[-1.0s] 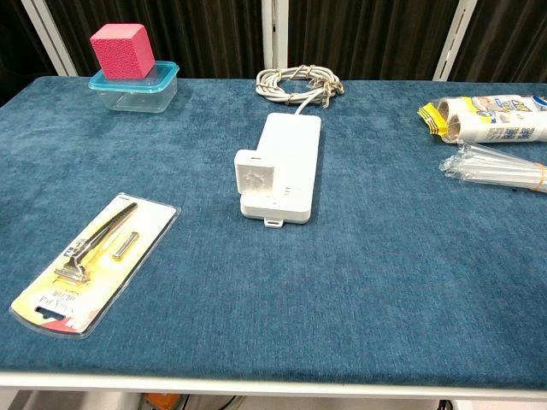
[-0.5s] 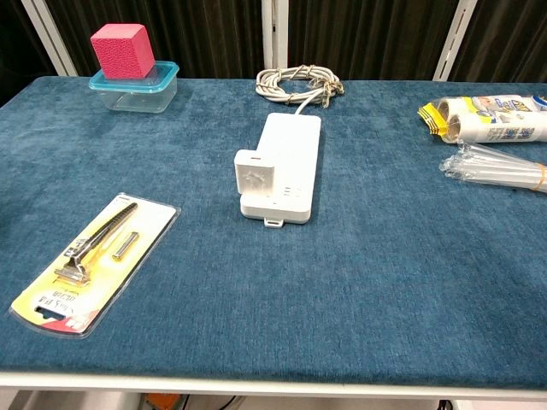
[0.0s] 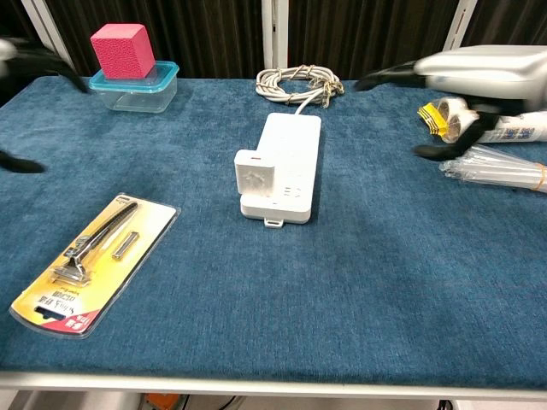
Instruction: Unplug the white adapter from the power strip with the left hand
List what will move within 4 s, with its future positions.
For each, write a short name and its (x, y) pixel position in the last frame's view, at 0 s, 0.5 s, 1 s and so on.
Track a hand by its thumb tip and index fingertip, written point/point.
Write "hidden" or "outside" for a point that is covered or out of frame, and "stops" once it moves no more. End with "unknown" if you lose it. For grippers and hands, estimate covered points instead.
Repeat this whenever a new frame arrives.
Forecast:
white adapter: (255, 173) (255, 173) (255, 173) (255, 173) (254, 173) (249, 168) (246, 168) (245, 164) (203, 122)
left robot hand: (44, 168)/(86, 91) (186, 189)/(224, 131) (238, 197)/(270, 147) (262, 191)/(285, 160) (262, 190)/(280, 169) (257, 186)/(274, 168) (255, 184)/(272, 167) (256, 181)/(273, 162) (212, 138)/(227, 118)
right robot hand: (414, 151)/(355, 87) (348, 162)/(296, 118) (336, 170)/(288, 130) (338, 173)/(290, 134) (339, 173)/(292, 135) (339, 174)/(292, 137) (341, 178)/(293, 143) (345, 180)/(295, 146) (347, 165)/(299, 125)

